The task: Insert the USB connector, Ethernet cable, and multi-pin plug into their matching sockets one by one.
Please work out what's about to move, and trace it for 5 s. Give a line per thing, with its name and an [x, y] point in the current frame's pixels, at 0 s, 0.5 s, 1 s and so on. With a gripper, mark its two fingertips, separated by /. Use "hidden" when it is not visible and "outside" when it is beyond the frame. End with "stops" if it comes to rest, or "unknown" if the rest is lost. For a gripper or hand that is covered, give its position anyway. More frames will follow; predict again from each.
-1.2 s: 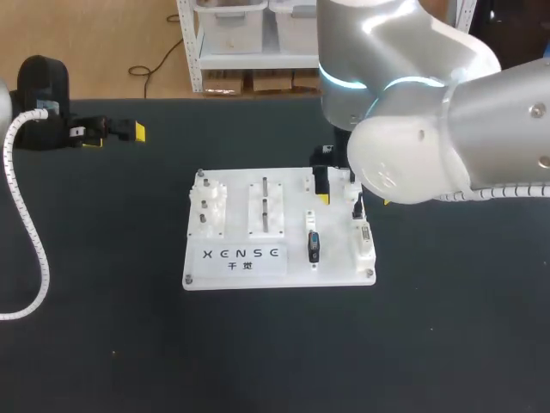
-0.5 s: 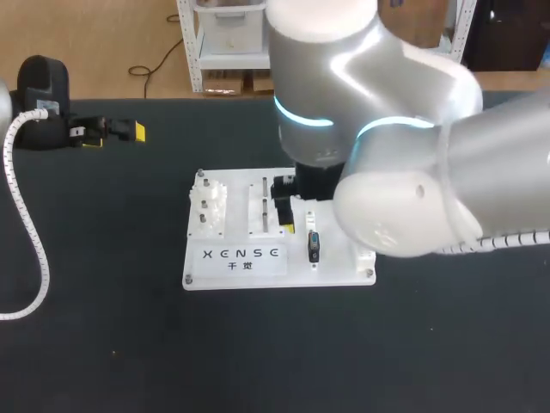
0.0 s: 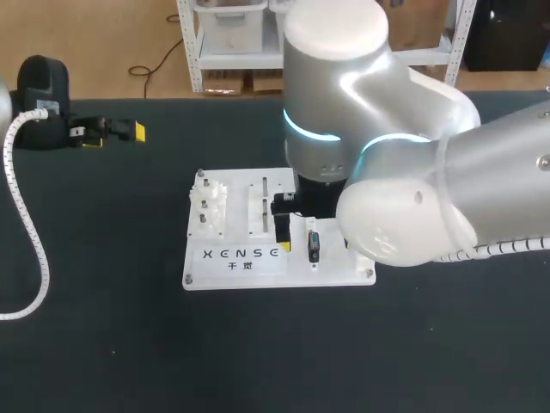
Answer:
black multi-pin plug: [314, 247] [314, 247] [314, 247] [314, 247] [315, 247] [315, 247] [315, 245] [316, 235] [328, 225] [354, 217] [363, 223]
robot's right gripper: [292, 248]/[347, 244] [292, 252]/[345, 249] [307, 252]/[328, 251] [309, 252]/[324, 251] [313, 252]/[323, 251] [313, 252]/[323, 250] [312, 250]/[322, 249] [313, 243]/[323, 242] [322, 226]/[332, 225] [349, 221]/[359, 220] [359, 227]/[370, 226]

